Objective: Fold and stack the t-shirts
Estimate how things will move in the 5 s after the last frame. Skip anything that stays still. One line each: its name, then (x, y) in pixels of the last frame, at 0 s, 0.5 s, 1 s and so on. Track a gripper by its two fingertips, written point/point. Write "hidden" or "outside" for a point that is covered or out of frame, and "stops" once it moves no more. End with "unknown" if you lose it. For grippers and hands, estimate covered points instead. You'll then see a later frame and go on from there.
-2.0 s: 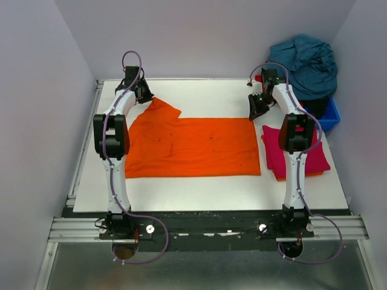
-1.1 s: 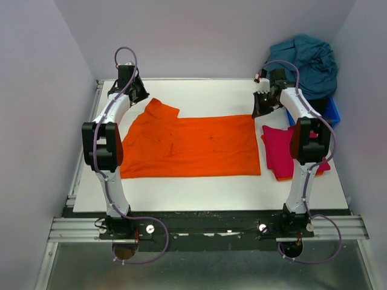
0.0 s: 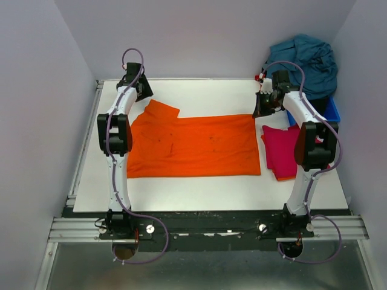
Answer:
orange t-shirt: (189, 144) (189, 144) (189, 144) (189, 144) (189, 144) (189, 146) (189, 148) (189, 152) (189, 155) stops
robot's left gripper: (142, 99)/(150, 94) (146, 103)/(153, 99) (154, 101)/(155, 101) (155, 103)/(155, 103) (149, 102)/(149, 102) (148, 110)/(148, 110) (141, 109)/(141, 109) (137, 120)/(137, 120) (136, 141)/(136, 141) (137, 157)/(137, 157) (140, 166)/(140, 166)
robot's right gripper: (253, 116)/(253, 116) (253, 116)/(253, 116) (253, 116)/(253, 116) (253, 116)/(253, 116) (254, 115)/(254, 115) (255, 121)/(255, 121) (257, 125)/(257, 125) (257, 131)/(257, 131) (257, 142)/(257, 142) (253, 140)/(263, 141) (244, 133)/(250, 133)

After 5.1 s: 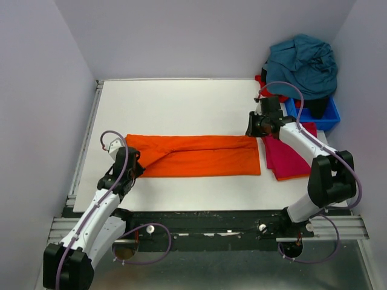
robot's left gripper: (140, 166)/(140, 166) (142, 173)/(142, 173) (137, 176)/(143, 170) (138, 163)/(146, 155) (147, 142)/(156, 136) (164, 138)/(170, 135) (167, 146)/(172, 143) (167, 145)/(172, 142) (179, 134)/(185, 132) (205, 140)/(211, 139) (206, 141)/(211, 140)
robot's right gripper: (246, 134)/(250, 134) (250, 143)/(250, 143) (249, 140)/(249, 140) (216, 146)/(216, 146) (195, 140)/(195, 140) (184, 141)/(184, 141) (187, 146)/(187, 146) (193, 157)/(193, 157) (207, 144)/(207, 144) (225, 146)/(225, 146) (235, 150)/(235, 150)

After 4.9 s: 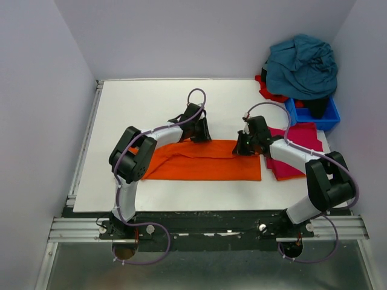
robot's left gripper: (206, 141)/(211, 140) (215, 139)/(221, 139) (214, 141)/(220, 141) (209, 146)/(215, 146) (208, 145)/(214, 145) (206, 145)/(212, 144) (180, 120)/(187, 119) (147, 144)/(147, 144) (144, 148)/(144, 148) stops
robot's right gripper: (234, 152)/(234, 152) (248, 153)/(248, 153) (254, 146)/(254, 146) (262, 154)/(262, 154) (255, 144)/(255, 144) (264, 146)/(264, 146) (220, 139)/(220, 139) (171, 143)/(171, 143) (160, 144)/(160, 144) (167, 165)/(167, 165) (168, 161)/(168, 161)

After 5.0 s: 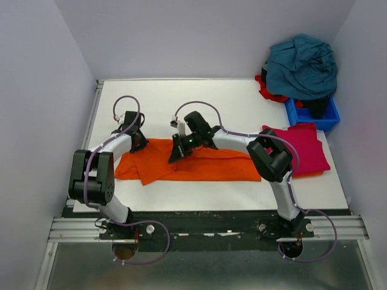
orange t-shirt: (190, 160) (190, 160) (189, 160) (187, 159) (187, 159) (187, 159) (186, 156) (189, 155) (197, 153) (203, 152) (203, 151)
robot's left gripper: (143, 146)/(143, 146) (141, 144)/(141, 144) (135, 143)/(135, 143) (129, 142)/(129, 142) (129, 138)/(129, 138) (136, 148)/(136, 148) (142, 138)/(142, 138) (183, 115)/(183, 115) (207, 109)/(207, 109) (215, 104)/(215, 104) (210, 102)/(213, 100)
robot's right gripper: (169, 163)/(169, 163) (180, 166)/(180, 166) (188, 149)/(188, 149) (200, 148)/(200, 148) (225, 158)/(225, 158) (239, 169)/(239, 169) (230, 171)/(230, 171) (194, 189)/(194, 189) (202, 179)/(202, 179) (223, 167)/(223, 167) (223, 169)/(227, 169)

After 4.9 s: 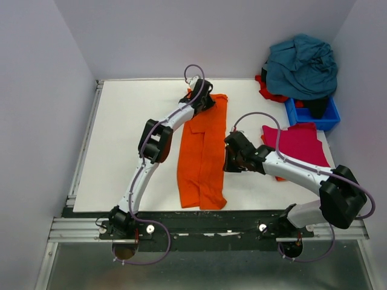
robot's left gripper: (212, 102)/(213, 101) (204, 88)/(205, 88) (190, 130)/(190, 130) (190, 135)/(190, 135) (193, 129)/(193, 129) (182, 139)/(186, 138) (182, 184)/(189, 183) (180, 191)/(186, 190) (173, 196)/(181, 194) (176, 198)/(185, 196) (181, 197)/(181, 197)
robot's right gripper: (223, 169)/(227, 169) (224, 147)/(224, 147) (217, 127)/(217, 127) (219, 129)/(219, 129) (219, 124)/(220, 124) (224, 136)/(228, 137) (223, 192)/(229, 193) (222, 199)/(225, 199) (225, 199)/(230, 200) (225, 200)/(229, 201) (229, 200)/(229, 200)

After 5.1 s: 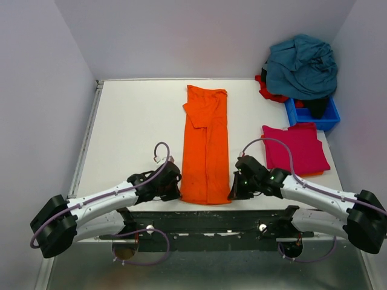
orange t-shirt: (206, 145) (206, 132) (206, 127) stops
robot's left gripper: (181, 196)/(181, 196) (183, 166)/(183, 166) (180, 140)/(180, 140) (184, 131)/(184, 131) (184, 122)/(185, 122) (173, 131)/(187, 126) (176, 154)/(185, 151) (179, 156)/(186, 153) (181, 156)/(187, 154) (183, 154)/(183, 154) (188, 147)/(188, 147)
robot's right gripper: (229, 198)/(229, 198) (232, 167)/(232, 167) (230, 138)/(230, 138) (229, 131)/(229, 131) (225, 122)/(232, 124) (229, 135)/(242, 139) (227, 153)/(236, 155) (227, 156)/(228, 156) (227, 156)/(227, 156) (227, 155)/(227, 155) (232, 147)/(232, 147)

